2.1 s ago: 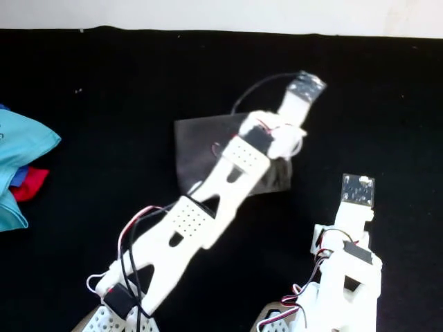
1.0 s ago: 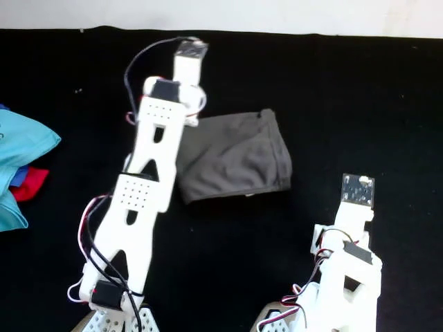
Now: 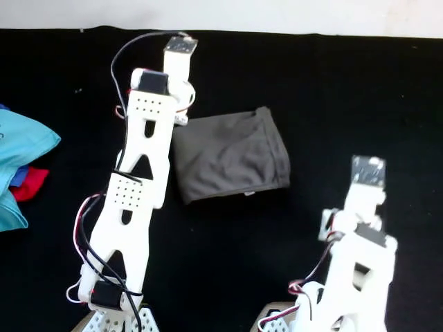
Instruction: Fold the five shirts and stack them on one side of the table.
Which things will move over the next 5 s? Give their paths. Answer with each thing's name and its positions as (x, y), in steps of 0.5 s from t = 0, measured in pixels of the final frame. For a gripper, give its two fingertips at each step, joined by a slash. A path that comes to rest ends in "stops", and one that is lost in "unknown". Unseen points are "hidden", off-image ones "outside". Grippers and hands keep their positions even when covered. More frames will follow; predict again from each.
left gripper: (181, 127)/(176, 127) (184, 135)/(179, 133) (185, 138)/(180, 137) (186, 138)/(181, 137) (186, 137)/(181, 136) (186, 137)/(181, 136) (188, 137)/(183, 136) (190, 165)/(185, 163) (190, 185)/(185, 184) (192, 175)/(187, 174) (170, 160)/(164, 159)
right gripper: (336, 220)/(343, 221) (298, 195)/(306, 195) (293, 186)/(302, 185) (300, 182)/(309, 182) (301, 176)/(310, 176) (302, 159)/(312, 159) (304, 124)/(313, 124) (284, 112)/(293, 112) (277, 118)/(286, 118) (297, 114)/(306, 114) (304, 112)/(315, 113)

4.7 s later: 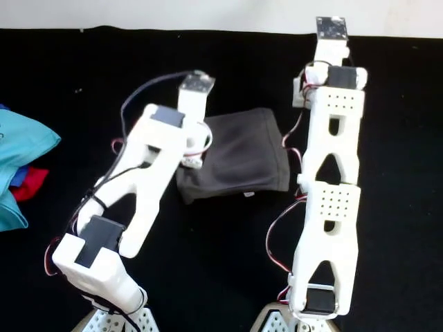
folded dark gray shirt: (230, 154) (230, 154) (230, 154) (229, 154) (263, 138) (330, 114) (355, 110) (360, 109) stops
left gripper: (194, 167)/(189, 166) (153, 155)/(148, 155) (126, 180)/(121, 182) (121, 199)/(116, 201) (120, 203)/(115, 205) stops
right gripper: (307, 109)/(316, 110) (302, 114)/(315, 115) (261, 151)/(283, 147) (259, 158)/(274, 155) (299, 143)/(305, 143) (363, 124)/(368, 125) (383, 125)/(388, 126) (390, 122)/(397, 124) (397, 120)/(410, 126) (403, 110)/(419, 116) (327, 143)/(348, 145)

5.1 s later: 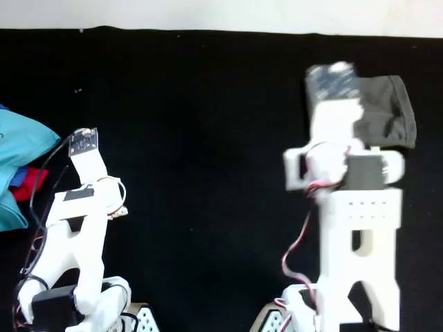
turquoise printed shirt: (17, 158) (17, 158) (17, 158) (17, 158) (16, 158) (15, 155) (73, 142) (159, 131) (153, 157) (136, 175) (131, 177)
left gripper: (120, 203)/(115, 205) (120, 203)/(115, 205) (73, 187)/(66, 190) outside outside outside outside (141, 69)/(135, 68) (90, 119)/(85, 118) (63, 156)/(43, 158) (80, 155)/(50, 158)
right gripper: (307, 152)/(330, 152) (282, 228)/(298, 225) stops

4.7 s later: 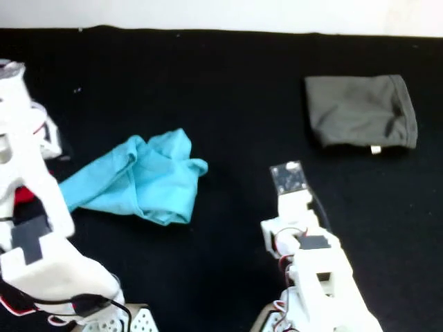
turquoise printed shirt: (133, 178) (130, 177) (128, 176) (128, 176) (128, 176) (128, 176) (128, 175) (126, 171) (120, 165) (96, 165) (80, 165)
left gripper: (68, 158)/(37, 163) (88, 152)/(58, 155) (107, 146)/(79, 148) (126, 144)/(95, 145) (131, 149)/(99, 148) (127, 155)/(99, 154) (118, 155)/(105, 154) (93, 142)/(87, 141) (32, 145)/(26, 145) outside outside
right gripper: (281, 230)/(297, 227) (281, 230)/(297, 227) (281, 230)/(297, 227) (281, 230)/(297, 227) (281, 230)/(297, 227) (281, 230)/(297, 227) (281, 230)/(297, 227) (279, 230)/(295, 226) (267, 228)/(283, 222) (182, 215)/(193, 203) (134, 211)/(145, 196)

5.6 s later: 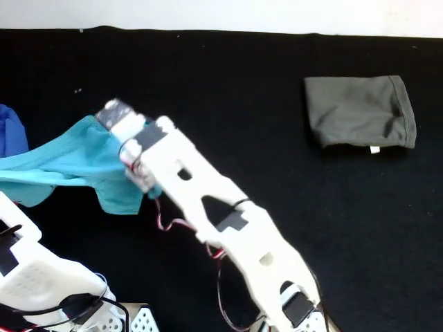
turquoise printed shirt: (83, 165) (128, 136) (179, 123) (190, 139) (177, 143) (170, 145) (171, 145) (172, 146) (172, 143) (177, 130) (184, 121)
left gripper: outside outside (62, 126)/(56, 127) (78, 149)/(73, 150) (55, 164)/(50, 165) (44, 171)/(39, 173) (53, 167)/(48, 169) (57, 173)/(52, 175) (57, 176)/(52, 178) (70, 169)/(65, 170) (66, 131)/(60, 132)
right gripper: (152, 185)/(156, 181) (210, 100)/(216, 96) (256, 59)/(262, 55) (259, 67)/(268, 63) (242, 88)/(255, 83) (223, 122)/(240, 115) (204, 176)/(221, 165) (198, 204)/(215, 192) (206, 193)/(216, 185) (241, 124)/(247, 121) (299, 70)/(307, 67)

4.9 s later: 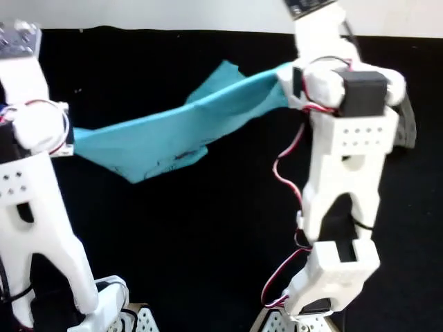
turquoise printed shirt: (180, 124) (201, 109) (218, 126) (223, 150) (229, 175) (210, 173) (189, 156) (190, 164) (192, 173) (194, 180) (197, 187)
left gripper: (73, 140)/(68, 141) (35, 97)/(28, 97) (19, 93)/(12, 94) (12, 123)/(8, 124) (6, 152)/(3, 155) (12, 141)/(8, 143) (44, 106)/(38, 107) (72, 115)/(66, 116) (81, 132)/(75, 133) (83, 153)/(78, 154) (89, 185)/(83, 185)
right gripper: (287, 77)/(293, 74) (348, 42)/(359, 39) (369, 33)/(381, 20) (381, 61)/(395, 46) (394, 89)/(409, 72) (360, 73)/(374, 60) (285, 44)/(293, 39) (255, 71)/(261, 69) (252, 99)/(259, 96) (259, 123)/(265, 120) (270, 159)/(277, 155)

